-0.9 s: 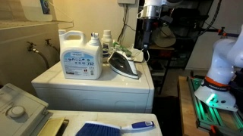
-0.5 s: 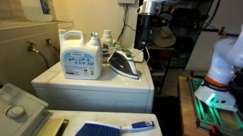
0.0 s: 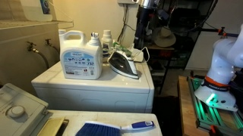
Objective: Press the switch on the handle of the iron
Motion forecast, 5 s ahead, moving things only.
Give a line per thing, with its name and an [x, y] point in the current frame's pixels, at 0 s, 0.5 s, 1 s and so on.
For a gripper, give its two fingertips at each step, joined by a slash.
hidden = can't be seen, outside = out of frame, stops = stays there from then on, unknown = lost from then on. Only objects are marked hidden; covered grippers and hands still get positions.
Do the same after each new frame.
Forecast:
gripper: [137, 38]/[135, 43] [134, 43]/[129, 49] [130, 49]/[126, 52] [128, 53]/[128, 53] [128, 53]/[128, 53] [128, 54]/[128, 54] [128, 54]/[128, 54] [128, 55]/[128, 55] [128, 54]/[128, 54] [127, 47]/[124, 47] [136, 34]/[129, 36]

